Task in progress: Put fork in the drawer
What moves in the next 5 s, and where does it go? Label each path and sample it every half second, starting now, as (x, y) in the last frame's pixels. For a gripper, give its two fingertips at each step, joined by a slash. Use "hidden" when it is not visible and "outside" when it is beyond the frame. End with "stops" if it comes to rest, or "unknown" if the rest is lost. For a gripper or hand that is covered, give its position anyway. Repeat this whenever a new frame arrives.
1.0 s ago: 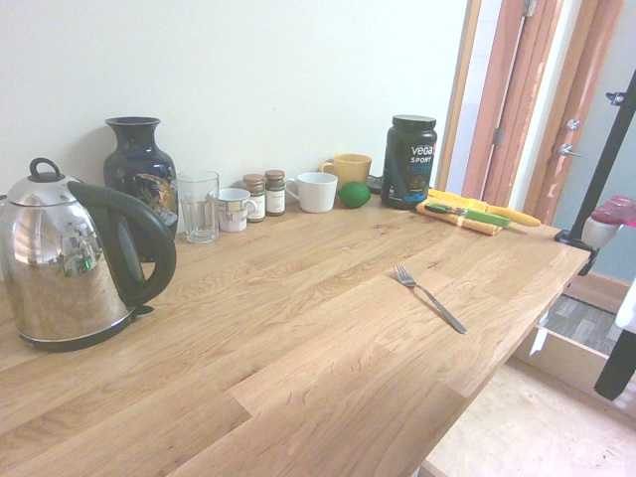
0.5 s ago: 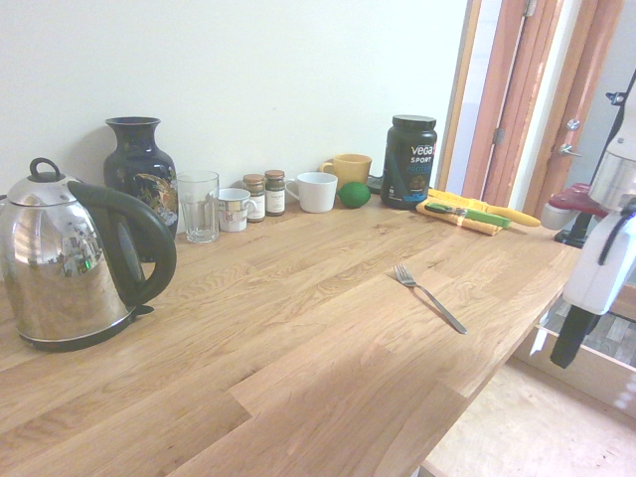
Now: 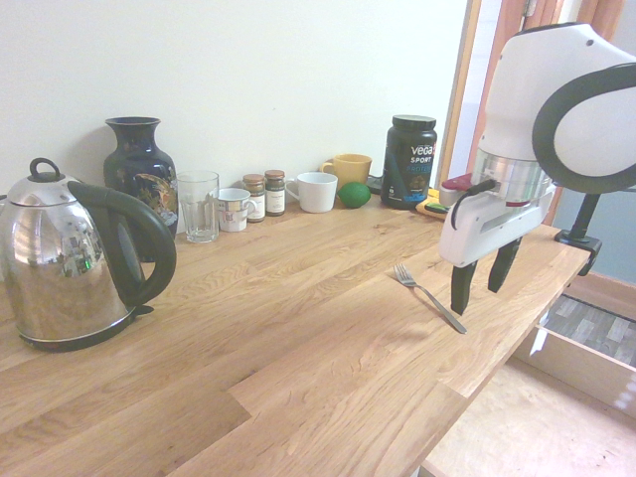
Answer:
silver metal fork: (429, 297) (429, 297) (429, 297) (429, 297) (429, 297) (429, 297) (428, 297) (428, 298) (428, 293) (440, 274) (499, 294)
white robot gripper with black fingers: (458, 314)/(493, 291) (424, 299)/(460, 280) (407, 300)/(444, 285) (402, 302)/(440, 287) (407, 299)/(441, 286) (413, 297)/(435, 289) (417, 296)/(426, 293) (418, 297)/(424, 294) (417, 292)/(424, 289) (430, 274)/(436, 271) (486, 296)/(493, 292)

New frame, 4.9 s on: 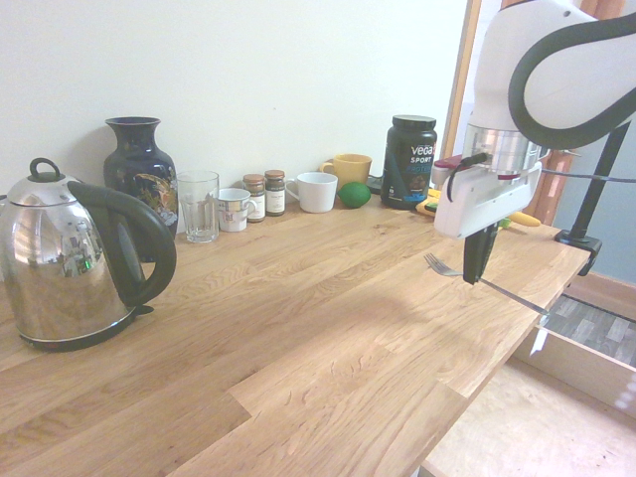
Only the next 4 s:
silver metal fork: (484, 282) (560, 339) (577, 388) (584, 398) (591, 409) (597, 419) (604, 449) (603, 469) (590, 475)
white robot gripper with black fingers: (470, 284)/(477, 280) (549, 344)/(555, 339) (567, 392)/(573, 386) (574, 403)/(580, 397) (581, 415)/(587, 408) (588, 426)/(593, 419) (597, 456)/(602, 449) (596, 474)/(601, 469) (580, 475)/(586, 475)

